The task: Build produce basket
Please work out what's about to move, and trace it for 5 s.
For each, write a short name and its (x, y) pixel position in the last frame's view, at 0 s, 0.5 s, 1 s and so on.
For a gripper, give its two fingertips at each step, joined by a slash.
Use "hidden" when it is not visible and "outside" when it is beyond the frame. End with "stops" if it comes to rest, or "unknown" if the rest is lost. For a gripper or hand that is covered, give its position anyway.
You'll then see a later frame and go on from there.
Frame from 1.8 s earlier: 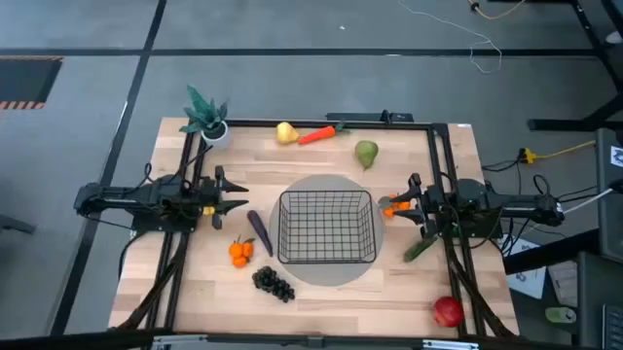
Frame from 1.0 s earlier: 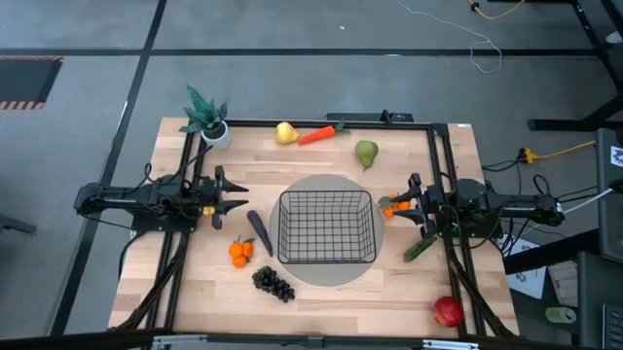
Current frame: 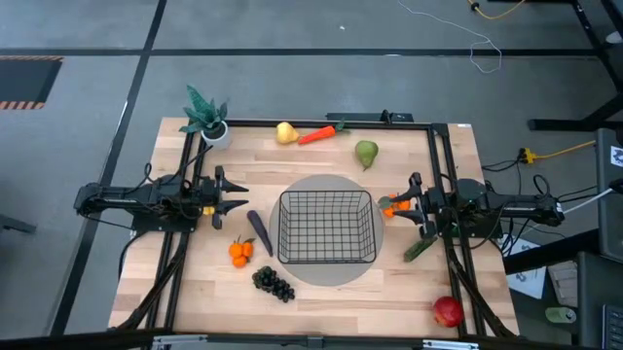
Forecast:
tangerine cluster: (394, 204) (394, 204) (394, 204) (394, 204) (394, 204) (394, 204) (397, 204) (394, 181) (384, 150) (366, 148) (341, 193)
robot's left gripper: (249, 191)/(249, 201) (249, 191)/(249, 201) (248, 189)/(248, 199) (229, 171)/(229, 182) stops
robot's right gripper: (392, 213)/(390, 201) (397, 208)/(393, 198) (406, 202)/(401, 192) (416, 159)/(418, 150) (396, 175)/(403, 169) (396, 202)/(404, 197) (390, 201)/(398, 196) (394, 196)/(395, 196) (390, 142)/(390, 142) (365, 149)/(365, 149) (340, 201)/(340, 200)

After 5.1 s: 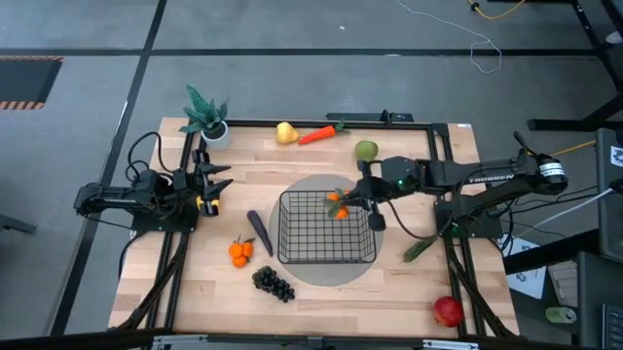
tangerine cluster: (337, 203) (330, 221) stops
robot's left gripper: (229, 167)/(232, 178) (229, 167)/(232, 178) (229, 167)/(232, 178) (230, 167)/(231, 177) (214, 160)/(213, 170) (230, 167)/(230, 177) stops
robot's right gripper: (340, 204)/(340, 201) (345, 211)/(343, 200) (380, 214)/(378, 203) (405, 239)/(403, 230) (408, 256)/(410, 251) (405, 276)/(402, 269) (413, 273)/(412, 264) (411, 254)/(410, 243) (416, 259)/(414, 249) (415, 261)/(415, 250) (417, 254)/(418, 253)

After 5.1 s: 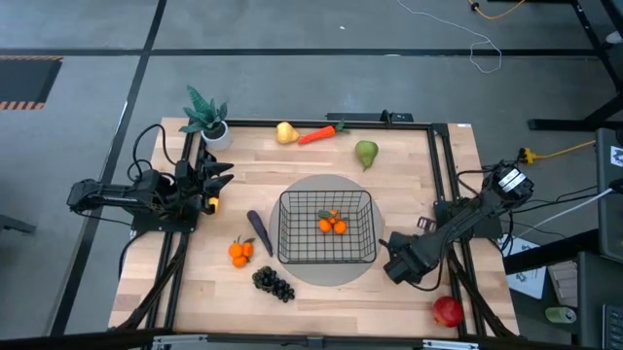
green cucumber: hidden (392, 201) (372, 219) (355, 234) stops
robot's left gripper: (232, 164)/(232, 174) (232, 164)/(232, 174) (232, 164)/(232, 174) (233, 165)/(233, 174) (232, 164)/(233, 174) (243, 169)/(243, 178) (231, 182)/(236, 187) (213, 201)/(221, 205) (196, 200)/(205, 204) (204, 203)/(213, 207) (200, 195)/(208, 200)
robot's right gripper: (418, 246)/(418, 246) (386, 200)/(386, 200) (343, 198)/(343, 198) (357, 187)/(359, 184) (400, 187)/(402, 185) (402, 196)/(404, 193) (398, 201)/(400, 198) (396, 203)/(398, 201) stops

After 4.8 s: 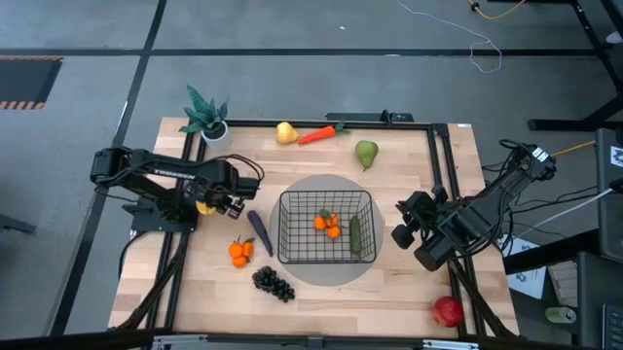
yellow starfruit: (206, 200) (210, 198) (216, 194) hidden hidden (307, 205) (307, 234) (307, 246) stops
robot's left gripper: (207, 204)/(215, 208) (201, 200)/(209, 205) (218, 196)/(225, 200) (222, 198)/(222, 198) (256, 175)/(256, 175) (301, 206)/(302, 210) (302, 204)/(303, 212) (267, 197)/(268, 205) (248, 217)/(250, 224) (241, 230)/(245, 235) (242, 234)/(246, 239)

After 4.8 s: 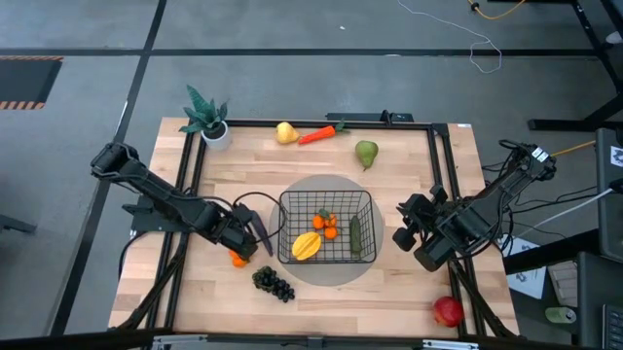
tangerine cluster: (240, 253) (238, 250) (236, 246) (234, 243) (260, 213) (306, 206) (320, 214) (313, 225) stops
robot's left gripper: (242, 233)/(246, 238) (241, 237)/(246, 242) (244, 240)/(245, 240) (238, 231)/(238, 231) (253, 204)/(253, 204) (311, 193)/(311, 193) stops
robot's right gripper: (397, 208)/(399, 206) (397, 209)/(399, 207) (397, 209)/(399, 207) (397, 209)/(399, 207) (397, 209)/(399, 207) (396, 209)/(398, 206) (396, 212)/(398, 210) (400, 225)/(401, 223) (433, 297)/(434, 296) (455, 330)/(455, 330) (463, 337)/(463, 337)

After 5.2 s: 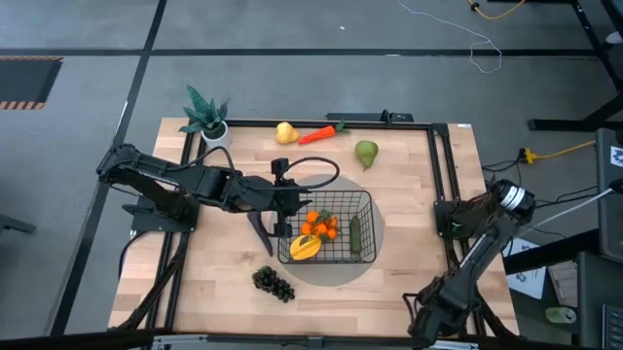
red pomegranate: hidden (444, 283) (440, 283) (442, 292) (444, 297) (439, 288) (431, 270) (423, 253) (422, 253) (421, 253) hidden
robot's right gripper: (455, 333)/(455, 333) (441, 312)/(441, 312) (405, 263)/(405, 263) (413, 262)/(413, 262) (446, 323)/(446, 323) (473, 315)/(473, 315) (436, 289)/(436, 289) (402, 259)/(402, 259) (397, 258)/(397, 258) (394, 246)/(398, 242) (408, 227)/(414, 220)

